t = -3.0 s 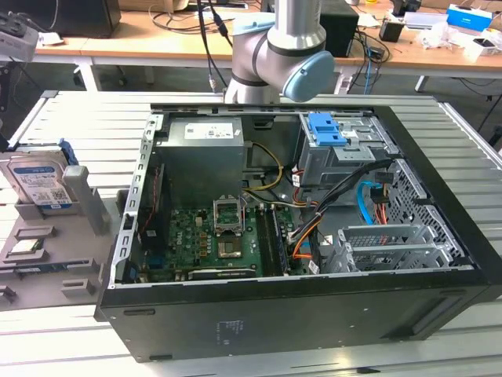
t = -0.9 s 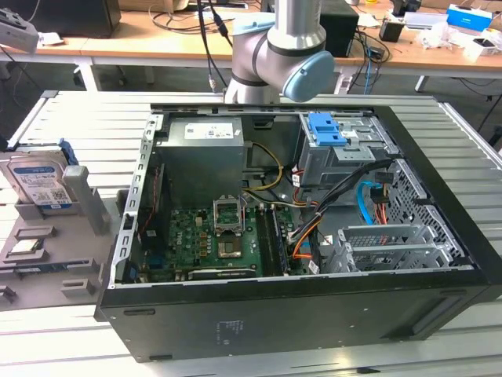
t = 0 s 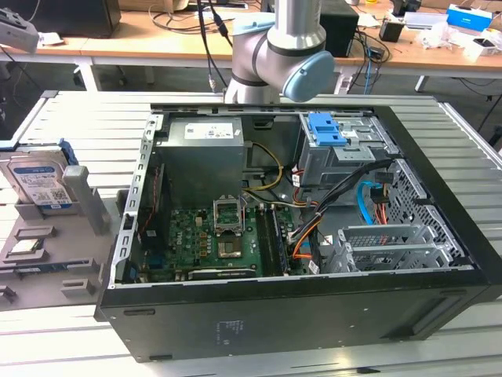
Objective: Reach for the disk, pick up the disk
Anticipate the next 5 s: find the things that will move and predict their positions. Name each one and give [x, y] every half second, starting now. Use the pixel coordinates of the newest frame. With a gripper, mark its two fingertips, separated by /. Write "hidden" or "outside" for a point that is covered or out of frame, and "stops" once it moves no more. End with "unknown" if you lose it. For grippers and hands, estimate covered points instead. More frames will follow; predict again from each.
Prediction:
gripper: [4, 141]/outside [8, 136]/outside [11, 132]/outside [15, 127]/[3, 143] [17, 127]/[5, 143] [19, 130]/[7, 146] [19, 133]/[8, 150] [19, 139]/[7, 155] [22, 145]/[11, 161] [25, 149]/[14, 166] [26, 152]/[16, 169]

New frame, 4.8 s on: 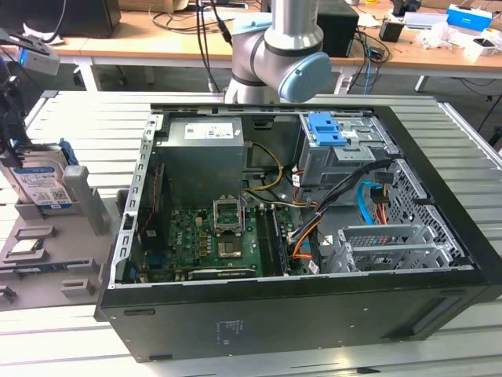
gripper: [26, 151]/[15, 168] [27, 154]/[17, 170] [29, 157]/[19, 173] [31, 160]/[21, 176] [31, 160]/[22, 177] [30, 163]/[23, 175] [30, 164]/[23, 175] [30, 164]/[24, 175] [30, 164]/[24, 175] [30, 163]/[23, 174] [28, 159]/[21, 171]

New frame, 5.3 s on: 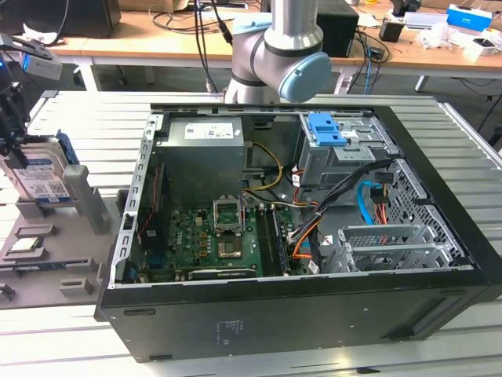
hard disk in blue caddy: [41, 171] [39, 168] [38, 165] [37, 162] [36, 159] [35, 157] [33, 154] [31, 150] [29, 146] [27, 141] [25, 136]
gripper: [26, 156]/[19, 168] [24, 153]/[17, 164] [22, 149]/[15, 161] [20, 146]/[13, 157] [19, 143]/[11, 155] [17, 140]/[9, 152] [16, 137]/[8, 149] [14, 134]/[6, 145] [12, 130]/[3, 141] [9, 125]/[1, 136] [6, 120]/outside

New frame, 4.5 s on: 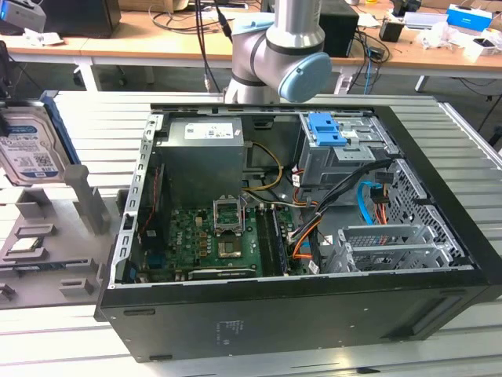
hard disk in blue caddy: [27, 141] [25, 136] [23, 131] [21, 125] [18, 120] [15, 113] [11, 104] [8, 95] [4, 87] [2, 79] [1, 68]
gripper: [9, 125]/[1, 136] [6, 120]/outside [3, 114]/outside outside outside outside outside outside outside outside outside

